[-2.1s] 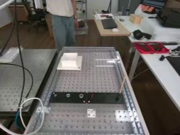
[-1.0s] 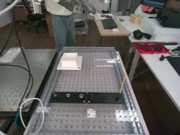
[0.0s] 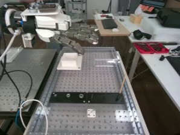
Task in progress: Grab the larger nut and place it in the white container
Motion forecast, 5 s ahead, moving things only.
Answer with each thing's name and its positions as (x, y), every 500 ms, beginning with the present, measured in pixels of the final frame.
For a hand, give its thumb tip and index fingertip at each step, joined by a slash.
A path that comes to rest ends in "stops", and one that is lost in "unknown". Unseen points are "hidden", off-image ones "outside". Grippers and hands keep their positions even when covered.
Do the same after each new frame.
white and grey robot hand: (73, 36)/(97, 28) (67, 67)/(90, 59) (67, 82)/(79, 74) (67, 90)/(75, 84) (67, 94)/(74, 89) (67, 95)/(74, 91) (67, 96)/(73, 92) (67, 96)/(73, 93) (67, 96)/(72, 94) (67, 96)/(71, 94) (67, 96)/(71, 94)
human hand in black glove on the left: outside (58, 5)/(63, 7) (59, 11)/(64, 13) (60, 15)/(64, 17) (60, 18)/(63, 19) (59, 19)/(63, 20) (60, 20)/(63, 21) stops

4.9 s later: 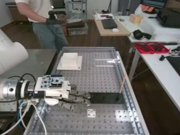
white and grey robot hand: (67, 96)/(71, 94) (67, 96)/(71, 95) (67, 96)/(71, 95) (68, 93)/(73, 91) (70, 84)/(74, 82) (72, 58)/(76, 56) (71, 54)/(75, 53) (71, 57)/(78, 54) (69, 56)/(79, 51) (71, 47)/(96, 37) (74, 34)/(104, 25)
human hand in black glove on the left: (60, 21)/(64, 22) (60, 21)/(64, 22) (60, 21)/(64, 23) (61, 17)/(65, 18) (62, 14)/(65, 15) (63, 11)/(66, 11) (64, 12)/(67, 12) (64, 12)/(67, 12) outside outside outside

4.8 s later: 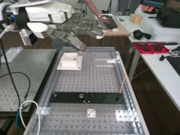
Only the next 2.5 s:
white and grey robot hand: (74, 32)/(103, 24) (75, 37)/(105, 26) (75, 40)/(106, 30) (75, 42)/(105, 33) (72, 39)/(100, 30) (71, 37)/(99, 28)

